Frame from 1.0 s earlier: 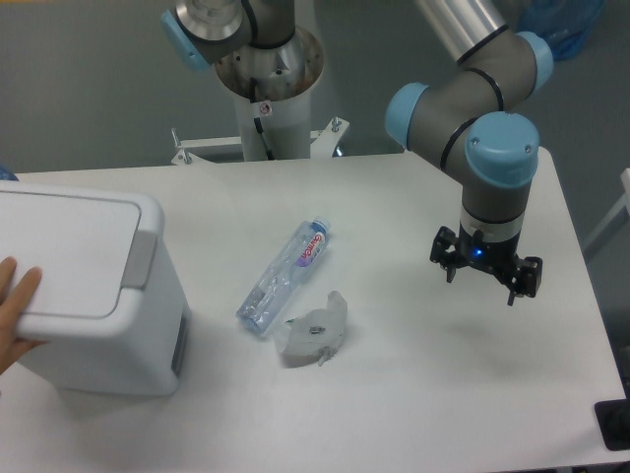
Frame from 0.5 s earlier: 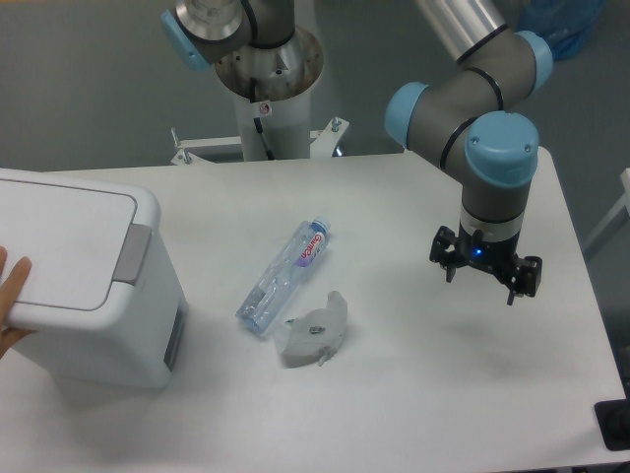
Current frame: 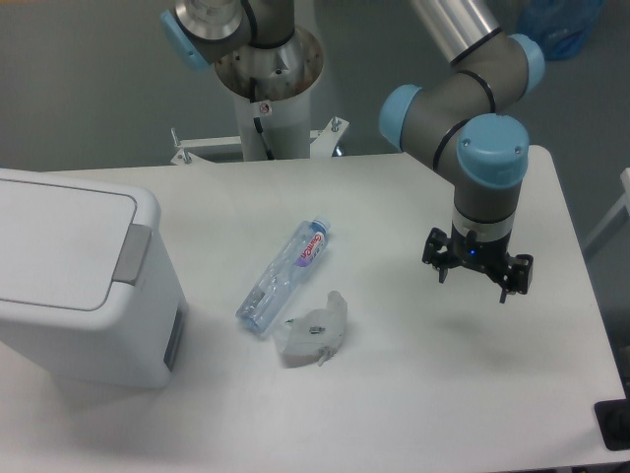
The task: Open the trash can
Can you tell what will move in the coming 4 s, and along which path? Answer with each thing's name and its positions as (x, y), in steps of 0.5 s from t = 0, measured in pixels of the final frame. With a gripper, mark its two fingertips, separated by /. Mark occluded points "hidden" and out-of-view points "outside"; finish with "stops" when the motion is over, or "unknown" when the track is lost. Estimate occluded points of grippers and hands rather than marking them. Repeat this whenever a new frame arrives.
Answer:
gripper: (504, 297)/(448, 279) (485, 302)/(425, 294) (394, 332)/(328, 320) (266, 315)/(192, 294) (211, 280)/(140, 255) (202, 280)/(131, 256) (205, 287)/(135, 263) (209, 282)/(136, 259) (345, 280)/(272, 270)

